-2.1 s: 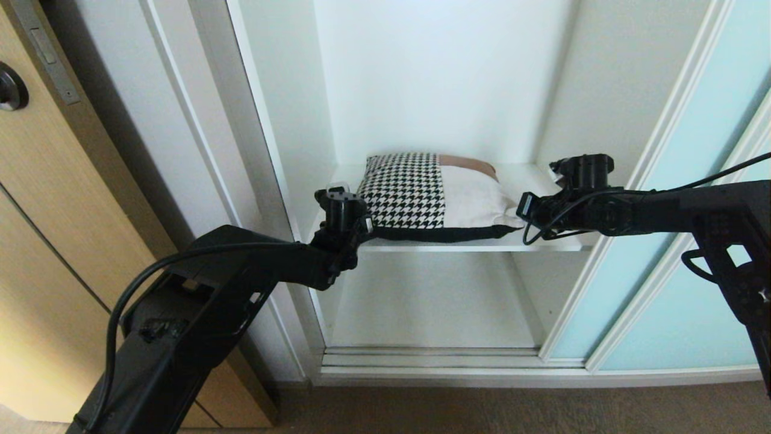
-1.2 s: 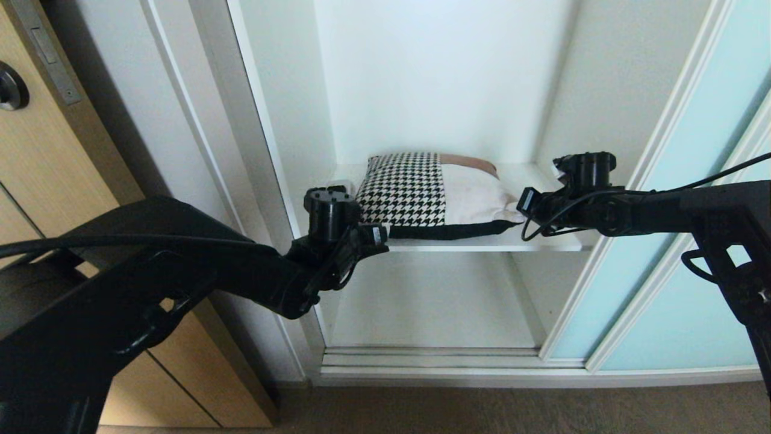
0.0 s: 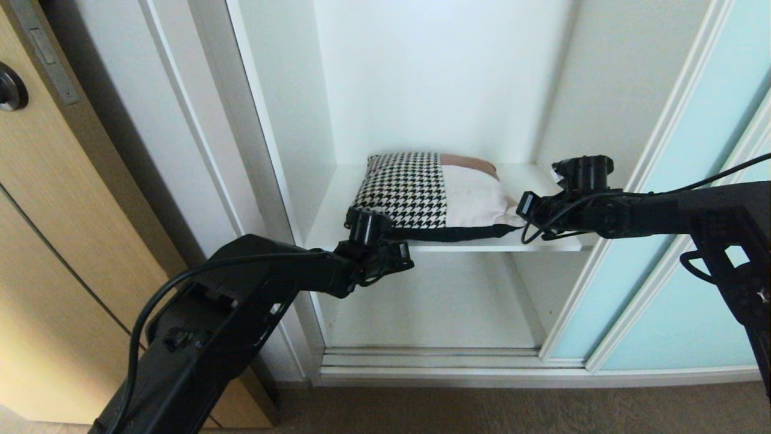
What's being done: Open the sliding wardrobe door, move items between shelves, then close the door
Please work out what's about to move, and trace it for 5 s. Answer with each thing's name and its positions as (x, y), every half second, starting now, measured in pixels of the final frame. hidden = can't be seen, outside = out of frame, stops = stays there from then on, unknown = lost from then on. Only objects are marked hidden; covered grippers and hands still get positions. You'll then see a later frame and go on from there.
robot's left gripper: (398, 248) (399, 251) (399, 247) (401, 238) (398, 232) (390, 232) (382, 230) (377, 229) (361, 226) (351, 215) (350, 195)
robot's right gripper: (523, 212) (527, 209) (550, 205) (555, 209) (500, 229) (482, 227) (482, 225) (490, 205) (491, 207) (477, 219) (497, 204)

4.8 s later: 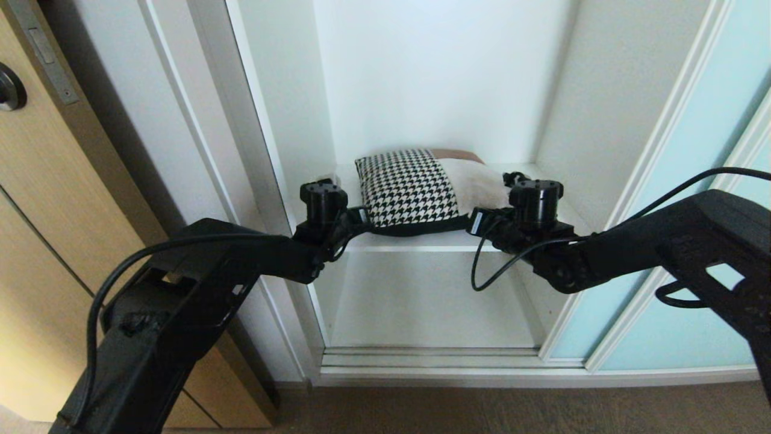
robot's left gripper: (353, 207) (324, 177) (191, 206) (20, 312) outside outside outside stops
robot's right gripper: (481, 216) (550, 185) (730, 214) outside stops

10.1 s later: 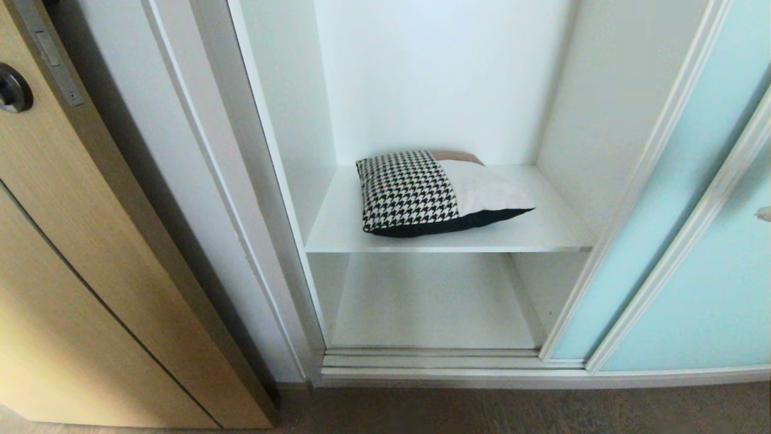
light blue sliding wardrobe door: (706, 272) (706, 272) (706, 272) (706, 272) (706, 272) (706, 272) (706, 272) (704, 270) (693, 246) (676, 216) (653, 198)
robot's right gripper: outside outside (764, 212) (755, 209) (751, 205) (748, 205) (743, 204) (735, 205) (701, 200) (635, 195) (673, 202)

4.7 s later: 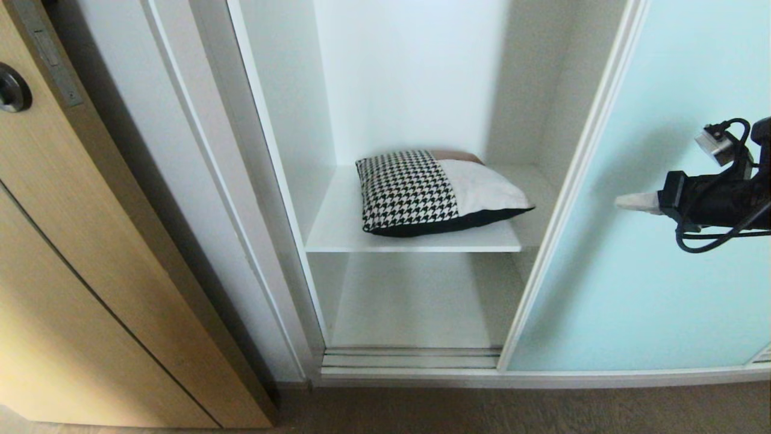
light blue sliding wardrobe door: (669, 203) (638, 194) (608, 184) (577, 180) (549, 177) (527, 175) (509, 173) (497, 172) stops
robot's right gripper: (635, 200) (738, 197) outside outside outside outside outside outside (747, 212) (738, 204) (737, 205)

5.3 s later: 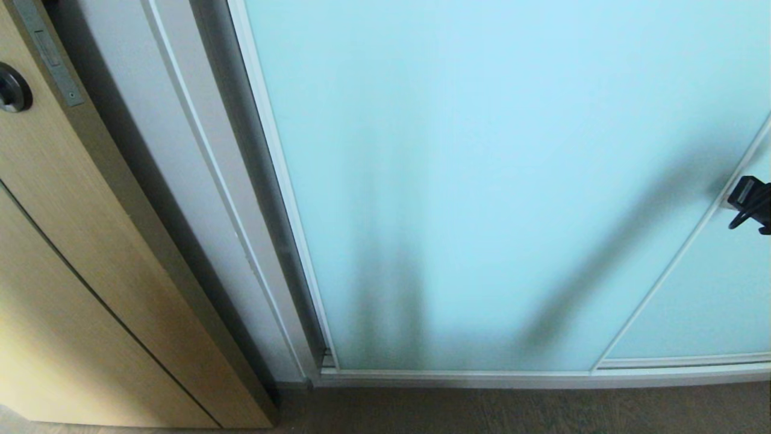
light blue sliding wardrobe door: (493, 171) (489, 171) (475, 170) stops
robot's right gripper: (730, 204) (720, 204) (713, 205) (717, 208) (732, 208) outside outside stops

